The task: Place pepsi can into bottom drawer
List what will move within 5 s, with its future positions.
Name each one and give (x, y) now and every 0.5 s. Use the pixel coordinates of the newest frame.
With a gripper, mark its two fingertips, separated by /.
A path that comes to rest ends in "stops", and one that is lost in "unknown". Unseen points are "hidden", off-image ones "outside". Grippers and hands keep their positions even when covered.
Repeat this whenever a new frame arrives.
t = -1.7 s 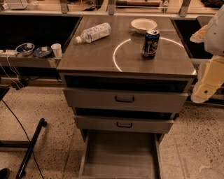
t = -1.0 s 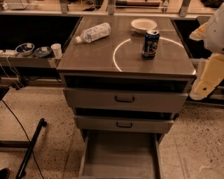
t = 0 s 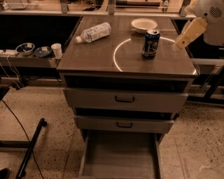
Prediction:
blue pepsi can: (151, 44) (151, 44) (151, 44) (151, 44) (151, 44) (150, 44) (147, 44) (148, 48) (151, 55) (153, 65) (156, 90)
robot gripper: (175, 48)/(185, 10) (171, 42)/(191, 7) (163, 44)/(186, 12) (153, 49)/(176, 21) (146, 48)/(166, 27) (141, 44)/(156, 29) (138, 39)/(145, 30) (141, 43)/(146, 33) (144, 52)/(149, 38) (148, 63)/(151, 47) (152, 90)/(154, 74)

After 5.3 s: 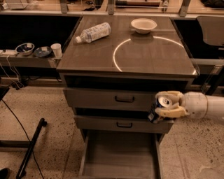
blue pepsi can: (160, 109) (157, 115) (152, 131) (145, 142) (143, 146) (134, 153) (126, 161) (120, 161) (116, 162) (114, 159) (111, 152)
robot gripper: (156, 110)/(157, 95) (153, 116)/(154, 101) (147, 132)/(149, 119) (141, 144)/(143, 131) (139, 148)/(141, 135) (130, 155)/(133, 143) (121, 163)/(125, 151) (115, 164)/(119, 152) (111, 164)/(115, 152) (109, 162)/(113, 150) (105, 155)/(109, 144)

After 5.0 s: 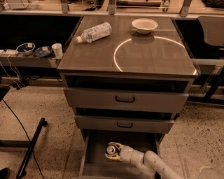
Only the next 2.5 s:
blue pepsi can: (111, 152) (109, 148) stops
robot gripper: (105, 155)/(109, 144) (103, 151)/(106, 140) (103, 149)/(106, 138) (104, 148)/(107, 137) (104, 149)/(108, 136) (107, 158)/(115, 134)

